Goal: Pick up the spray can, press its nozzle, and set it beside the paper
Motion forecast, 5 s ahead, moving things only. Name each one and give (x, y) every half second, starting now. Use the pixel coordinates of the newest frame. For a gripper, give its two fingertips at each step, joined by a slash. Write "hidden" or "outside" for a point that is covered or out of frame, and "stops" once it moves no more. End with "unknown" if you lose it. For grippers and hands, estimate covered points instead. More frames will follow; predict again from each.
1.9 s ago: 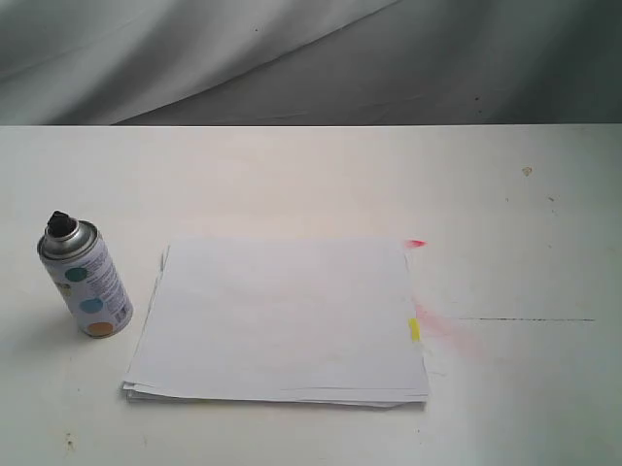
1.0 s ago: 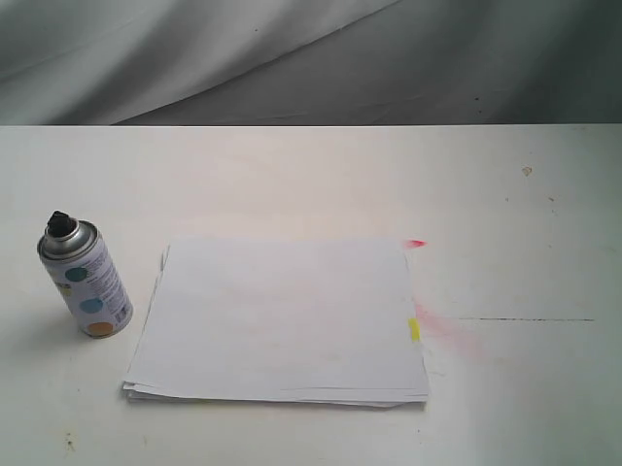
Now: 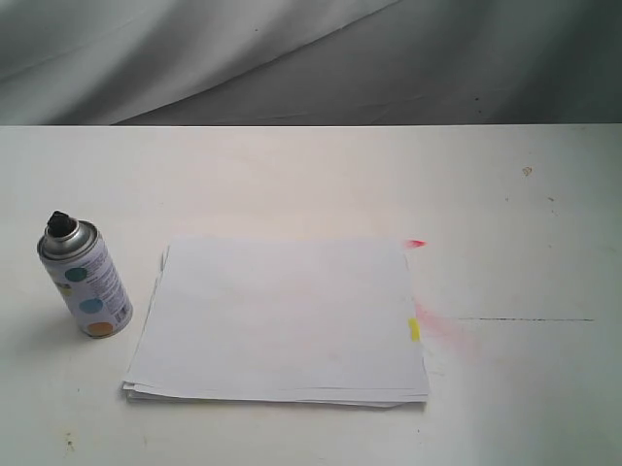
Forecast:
robot's left gripper: outside outside (2, 257)/(2, 257) (67, 336)/(67, 336) (35, 342)/(109, 336) (35, 294)/(125, 290) (27, 295)/(117, 293) (41, 308)/(128, 306) (48, 292)/(133, 291) (61, 276)/(144, 275) (56, 276)/(138, 273)

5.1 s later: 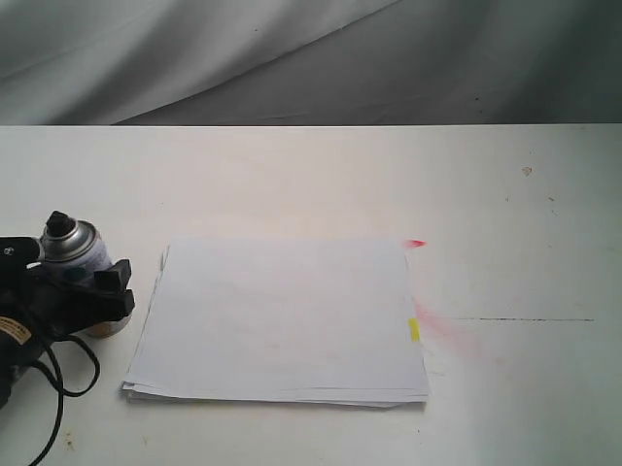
spray can with colored dots: (86, 278) (76, 238) (66, 198) (80, 184) (129, 206) (179, 228) (175, 225) stops
robot's left gripper: (58, 277)/(131, 273) (72, 276)/(124, 274) (65, 196)/(121, 205) (65, 197)/(120, 218) (119, 182)/(162, 228) (175, 203)/(196, 255) (160, 199)/(187, 249) (161, 196)/(190, 245) stops

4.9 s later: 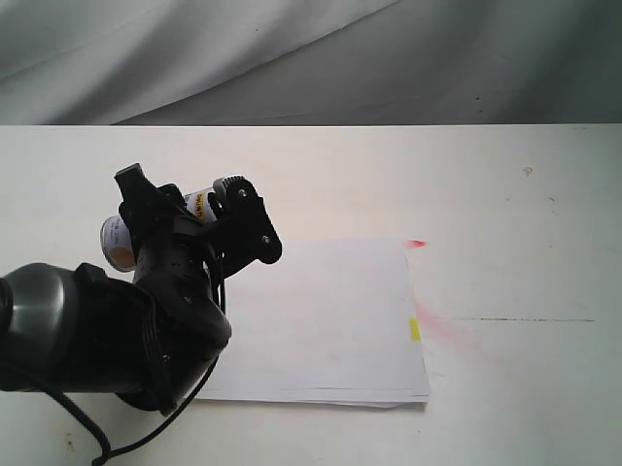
spray can with colored dots: (173, 222) (173, 223) (174, 223) (172, 227) (170, 231) (169, 231) (169, 231) (165, 232) (154, 238) (149, 240) (149, 240)
robot's left gripper: (163, 197)/(192, 246) (163, 197)/(192, 246) (163, 198)/(192, 246) (160, 205)/(186, 255) (160, 206)/(182, 258) (159, 206)/(180, 258) (159, 206)/(180, 258) (158, 207)/(179, 259) (142, 215)/(166, 266) stops
robot's right gripper: outside (579, 10)/(579, 10) (426, 97)/(426, 97) (419, 177)/(419, 177) (394, 163)/(394, 163) (379, 174)/(379, 174) (378, 167)/(378, 167) (361, 164)/(361, 164) (345, 167)/(345, 167) (346, 175)/(346, 175) (346, 174)/(346, 174)

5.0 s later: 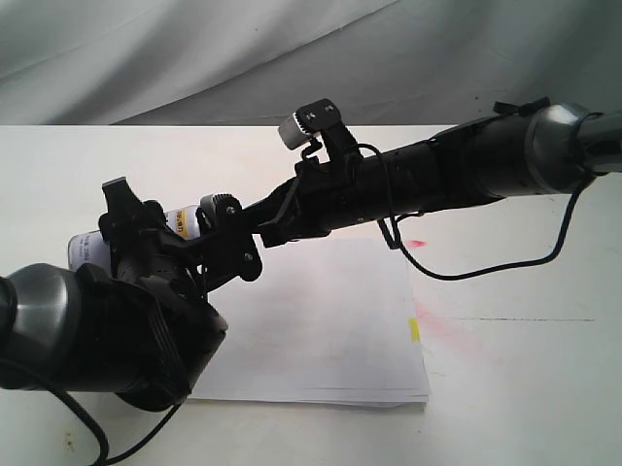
spray can with colored dots: (149, 240) (165, 235) (166, 236) (156, 179) (105, 127) (73, 104) (83, 111) (90, 111) (84, 100) (46, 46) (49, 123)
robot's left gripper: (141, 215)/(164, 267) (158, 210)/(179, 261) (158, 209)/(179, 261) (141, 191)/(194, 222) (35, 86)/(96, 85) (65, 119)/(122, 122) (75, 117)/(130, 121) (81, 118)/(135, 122) (83, 117)/(137, 123) (46, 54)/(103, 53) (49, 128)/(102, 131)
robot's right gripper: (346, 174)/(346, 174) (394, 163)/(394, 163) (396, 164)/(396, 164) (393, 165)/(393, 165) (393, 165)/(393, 165) (415, 97)/(415, 97) (572, 38)/(572, 38) (596, 266)/(596, 266) stops

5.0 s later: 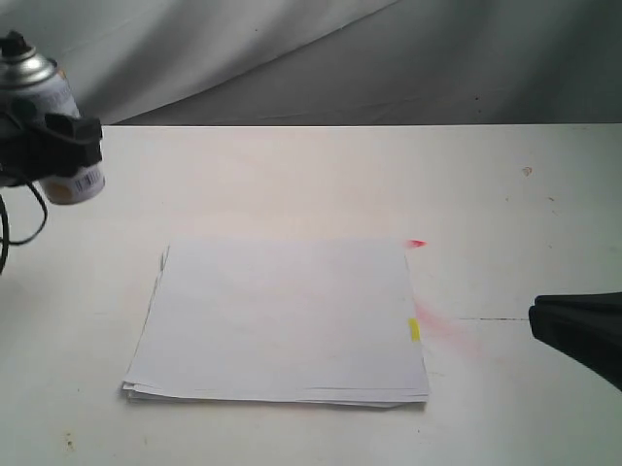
spray can with colored dots: (49, 123) (76, 208) (88, 233) (91, 236) stops
robot's left gripper: (49, 128)/(102, 131) (73, 210)/(123, 214) (87, 233)/(134, 236) (88, 236)/(135, 238) (82, 233)/(142, 234) (8, 107)/(79, 103) outside outside outside outside outside

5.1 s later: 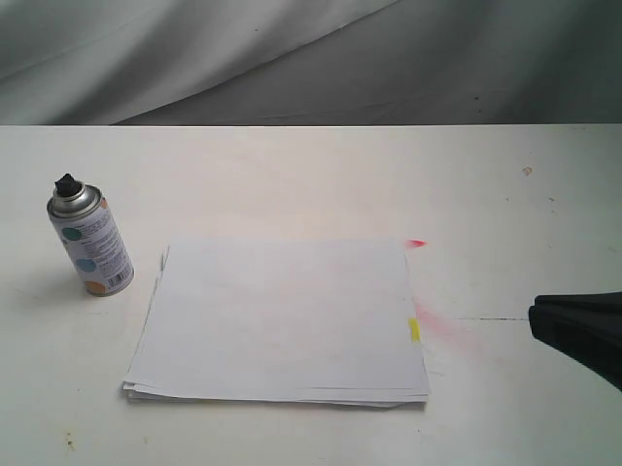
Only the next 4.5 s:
robot's right gripper: (598, 269)/(598, 269) (598, 269)/(598, 269) (598, 269)/(598, 269) (598, 269)/(598, 269) outside outside stops

